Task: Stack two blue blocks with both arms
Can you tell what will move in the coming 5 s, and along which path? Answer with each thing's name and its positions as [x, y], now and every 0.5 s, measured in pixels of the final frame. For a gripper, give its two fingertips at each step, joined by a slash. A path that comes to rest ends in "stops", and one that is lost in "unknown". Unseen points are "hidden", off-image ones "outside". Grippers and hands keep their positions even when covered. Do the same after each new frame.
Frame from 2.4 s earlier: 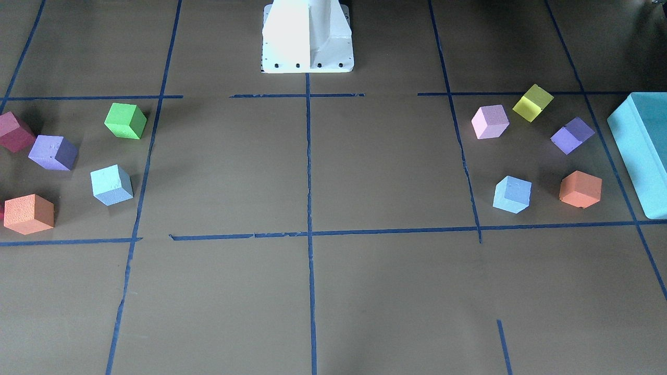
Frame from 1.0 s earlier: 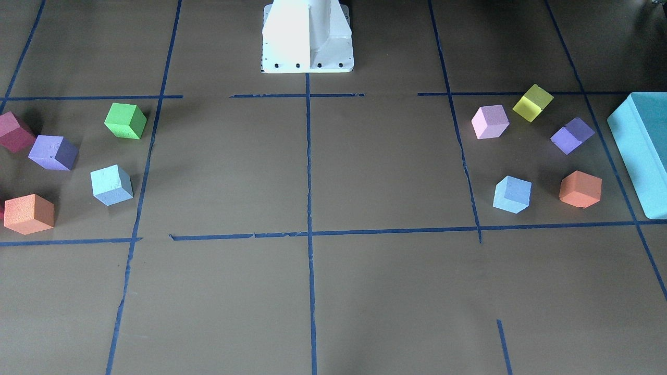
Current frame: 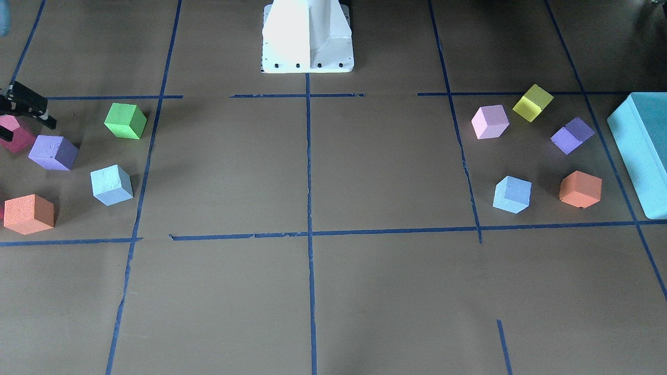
light blue block: [112, 184] [112, 184] [112, 184] [112, 184] [112, 184] [112, 184] [112, 184] [112, 184] [113, 184] [114, 184] [172, 179]
robot's right gripper: [54, 126]/[14, 137] [95, 150]/[53, 159] [118, 160]/[76, 170] [127, 165]/[86, 175] [135, 177]/[95, 186] [134, 181]/[94, 189] [133, 180]/[92, 189] [123, 180]/[82, 188] [127, 180]/[88, 187] [127, 181]/[98, 186] [179, 175]/[155, 180]

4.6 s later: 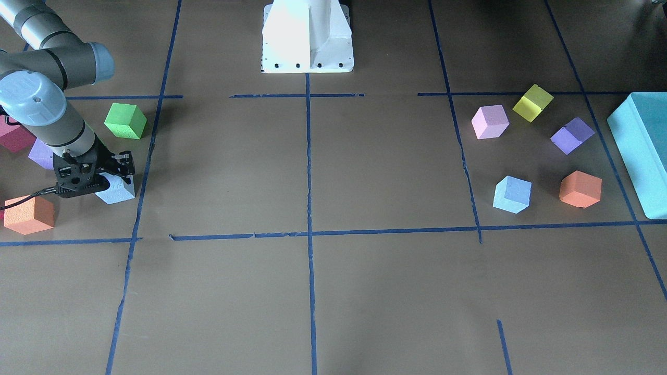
light blue block: [115, 184] [185, 177] [255, 170] [295, 167] [304, 169] [314, 170] stops
robot's left gripper: outside outside outside outside outside outside outside/[642, 114] [599, 164]/[561, 148] [550, 189]/[513, 174] [539, 197]/[502, 184] [536, 202]/[500, 191]
robot's right gripper: [127, 181]/[101, 186] [200, 171]/[177, 175] [287, 162]/[265, 162] [309, 172]/[289, 170] [317, 171]/[297, 170] [327, 168]/[298, 169] [311, 149]/[273, 152] [223, 121]/[183, 126] [128, 119]/[86, 126] [110, 121]/[68, 128] [109, 123]/[67, 130]

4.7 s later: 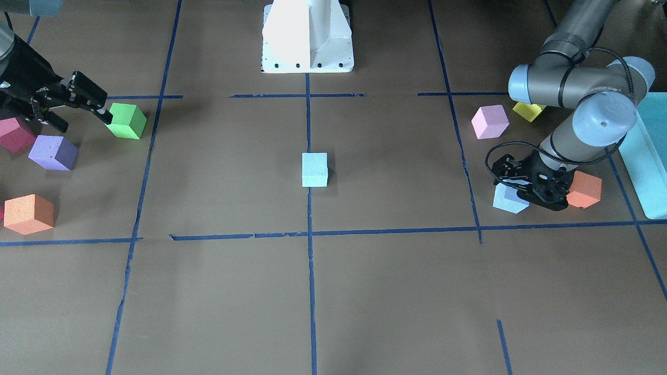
light blue block: [512, 195] [512, 195] [477, 190] [421, 181] [370, 174] hidden hidden hidden hidden [312, 153] [313, 154]
robot's left gripper: [533, 198]/[496, 186] [538, 203]/[501, 192] [531, 202]/[501, 194] [484, 198]/[464, 193] [371, 175]/[349, 173] [327, 169]/[306, 168] [327, 165]/[306, 165] [324, 161]/[304, 162] [321, 158]/[301, 158] [323, 158]/[301, 159] [329, 154]/[291, 154]
robot's right gripper: [109, 122]/[67, 129] [108, 123]/[67, 130] [108, 124]/[67, 130] [100, 122]/[59, 129] [72, 125]/[29, 132] [68, 129]/[25, 135] stops

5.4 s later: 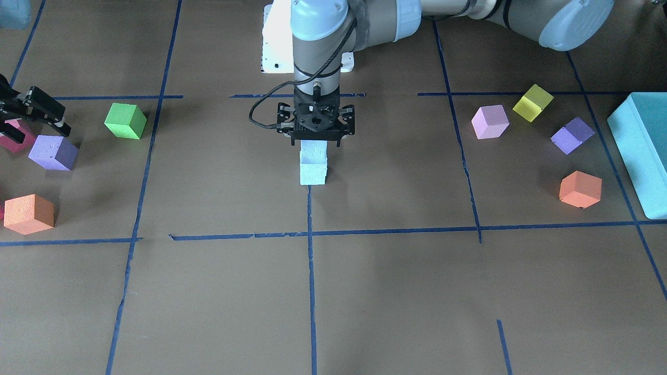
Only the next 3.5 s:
robot's left gripper: [351, 142]/[308, 141] [434, 119]/[389, 113] [573, 127]/[526, 116] outside/[645, 123] outside outside outside outside
robot's right gripper: [66, 133]/[23, 139] [55, 134]/[11, 141] [1, 136]/outside outside outside outside stops

